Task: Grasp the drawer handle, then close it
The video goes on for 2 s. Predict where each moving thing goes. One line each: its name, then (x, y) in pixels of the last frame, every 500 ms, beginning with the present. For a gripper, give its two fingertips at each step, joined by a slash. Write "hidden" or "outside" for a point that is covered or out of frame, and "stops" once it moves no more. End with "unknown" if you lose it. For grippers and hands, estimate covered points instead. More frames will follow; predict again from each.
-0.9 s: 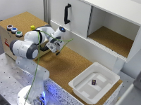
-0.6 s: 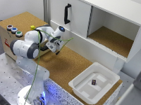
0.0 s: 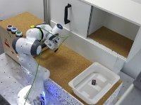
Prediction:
wooden drawer with black handle: (37, 44) (34, 42) (32, 40) (31, 39) (31, 39)
gripper: (50, 44)/(49, 43) (46, 42)/(45, 41) (43, 40)/(41, 39) (43, 38)/(40, 36) (46, 38)/(39, 33)

